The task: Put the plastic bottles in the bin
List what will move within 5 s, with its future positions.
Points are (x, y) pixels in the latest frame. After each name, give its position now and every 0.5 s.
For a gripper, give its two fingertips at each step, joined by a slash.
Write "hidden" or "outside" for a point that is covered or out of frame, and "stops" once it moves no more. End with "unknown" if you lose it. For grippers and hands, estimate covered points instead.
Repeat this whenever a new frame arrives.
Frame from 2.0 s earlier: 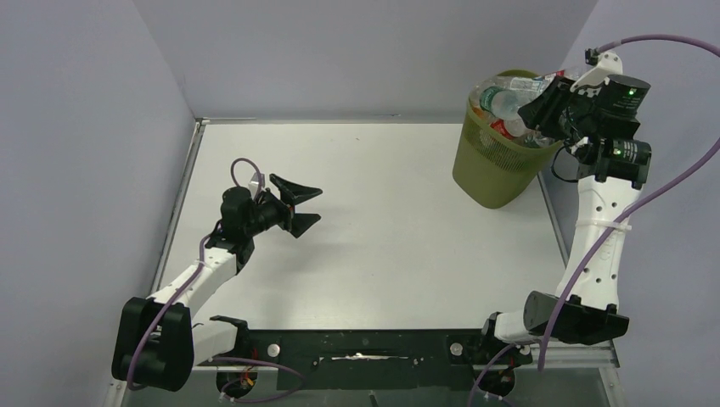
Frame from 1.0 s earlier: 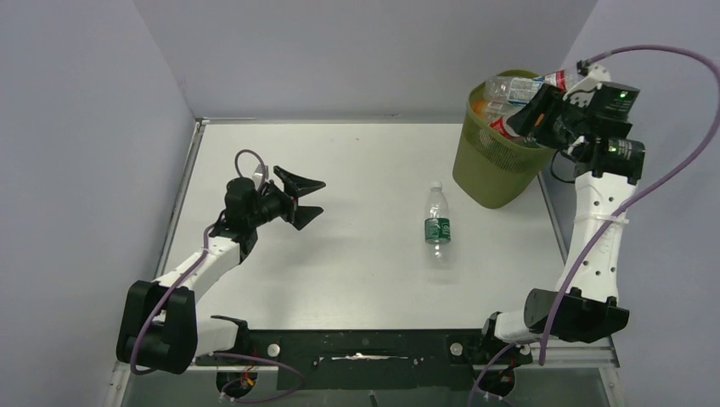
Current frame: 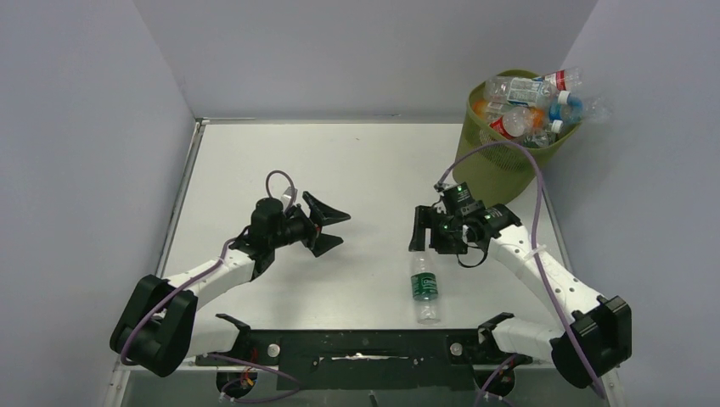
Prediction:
clear plastic bottle with green label: (424, 286) (421, 288) (423, 287) (423, 278) (443, 217) (492, 119) (504, 82) (498, 85) (495, 94) stops
robot's right gripper: (411, 248)/(438, 250) (400, 257)/(428, 258) (399, 251)/(423, 251) (407, 251)/(419, 250) (432, 172)/(444, 173) (514, 50)/(530, 53) (533, 16)/(549, 20) (520, 35)/(535, 39) (515, 53)/(529, 57) (511, 52)/(525, 55) (492, 61)/(528, 68)

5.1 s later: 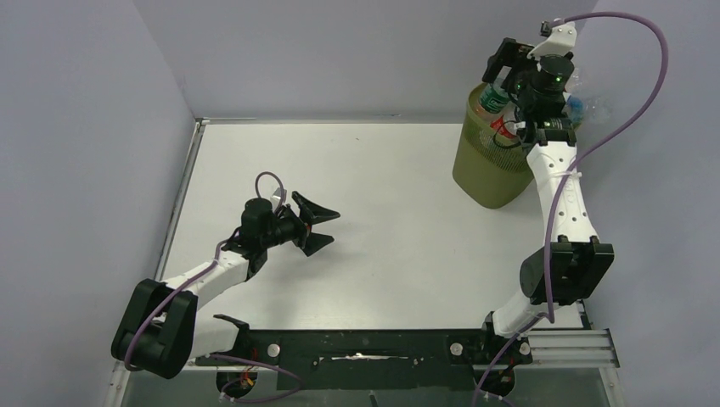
clear plastic bottle with green label: (495, 98) (499, 97) (507, 97) stops
robot's left gripper: (333, 237)/(338, 214) (333, 235)/(338, 212) (331, 234)/(337, 212) (329, 228)/(337, 207) (319, 203)/(333, 189) (293, 208)/(314, 198) (291, 235)/(313, 225) (283, 230)/(307, 219) (256, 217)/(284, 210) (231, 220)/(261, 215) (224, 218)/(252, 211)
robot's right gripper: (492, 59)/(530, 66) (500, 50)/(540, 58) (521, 43)/(565, 53) (518, 68)/(562, 77) (512, 124)/(556, 133) (494, 194)/(532, 206) (487, 212)/(521, 224) (480, 216)/(512, 229) (481, 215)/(513, 227) (488, 211)/(521, 224) (496, 208)/(529, 221)

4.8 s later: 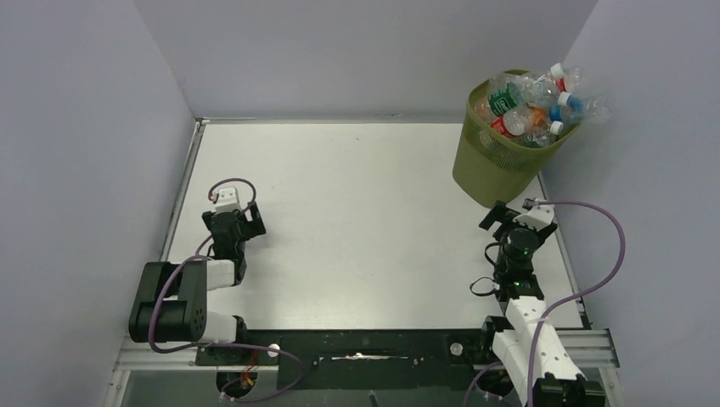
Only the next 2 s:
robot's right gripper: (496, 207)/(530, 221) (490, 212)/(524, 222) (481, 210)/(515, 215) stops

